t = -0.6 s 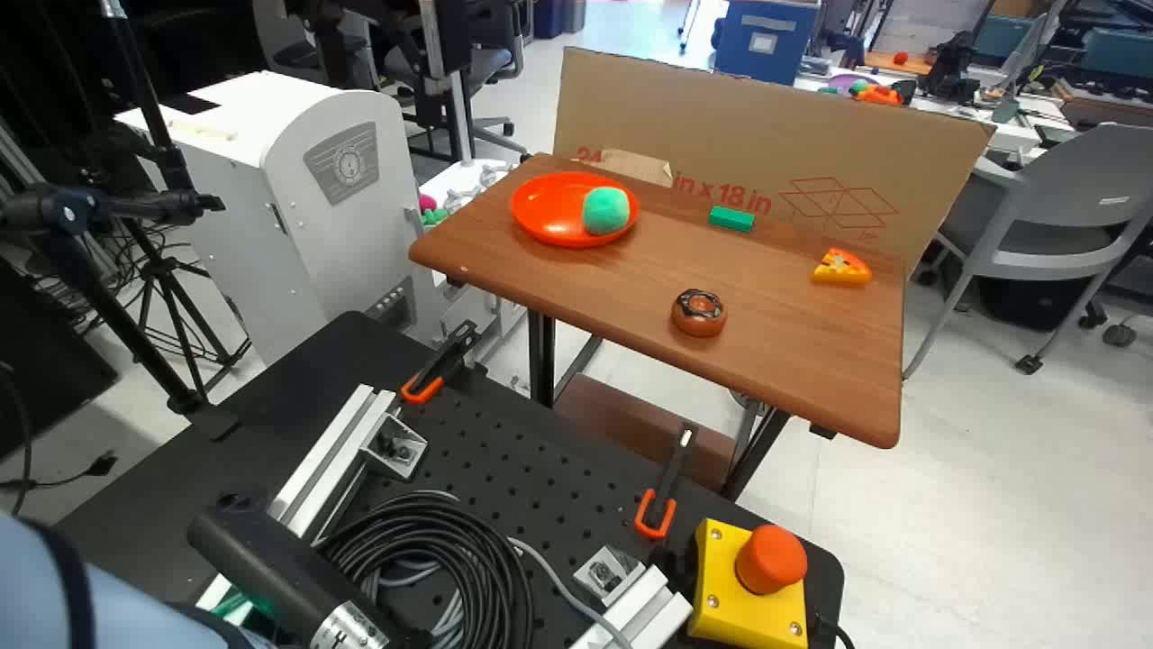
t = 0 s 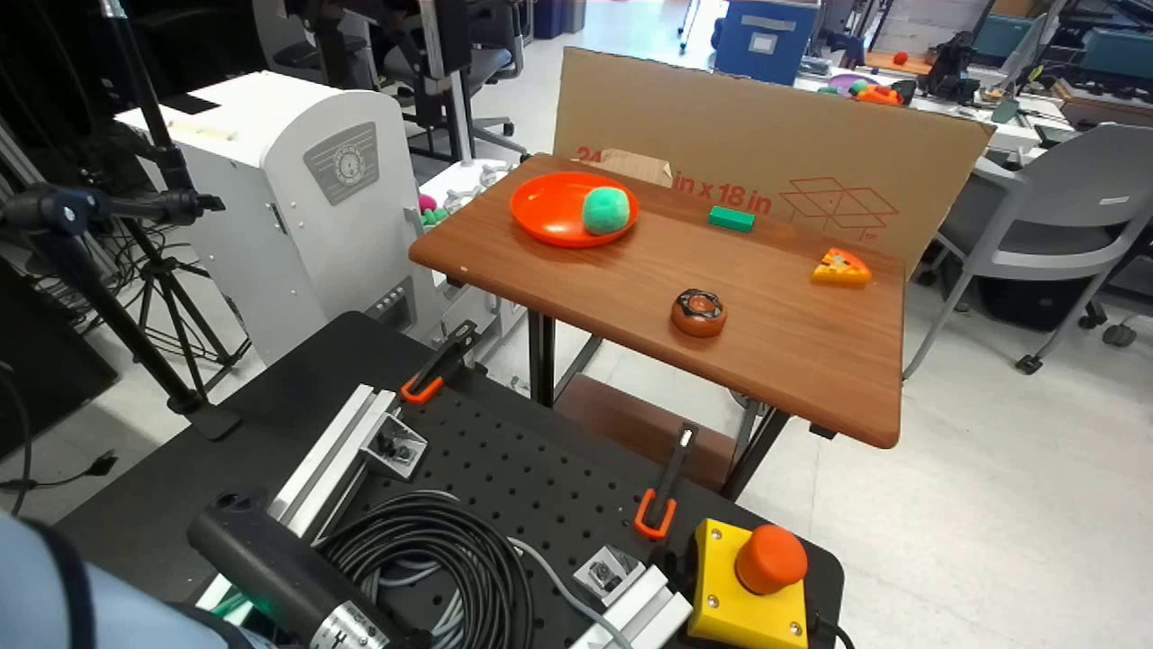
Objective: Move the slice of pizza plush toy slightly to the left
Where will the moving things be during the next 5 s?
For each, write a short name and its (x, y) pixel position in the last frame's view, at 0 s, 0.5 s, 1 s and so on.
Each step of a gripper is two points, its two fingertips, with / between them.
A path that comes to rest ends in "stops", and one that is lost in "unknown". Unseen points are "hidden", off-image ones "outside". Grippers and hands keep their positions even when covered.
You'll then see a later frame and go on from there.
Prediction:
pizza slice plush toy: (839, 269) (839, 269) (839, 269) (839, 269) (839, 269) (839, 269) (839, 269) (838, 267) (828, 250) (787, 243) (762, 258)
gripper: (427, 122)/(343, 87) (478, 96)/(396, 58) (681, 33)/outside (804, 109)/(740, 64) (871, 182)/(813, 137) (881, 227)/(828, 184) (867, 271)/(818, 230) (858, 287)/(816, 251) (863, 274)/(825, 246) (803, 253)/(762, 230) (779, 270)/(736, 248)

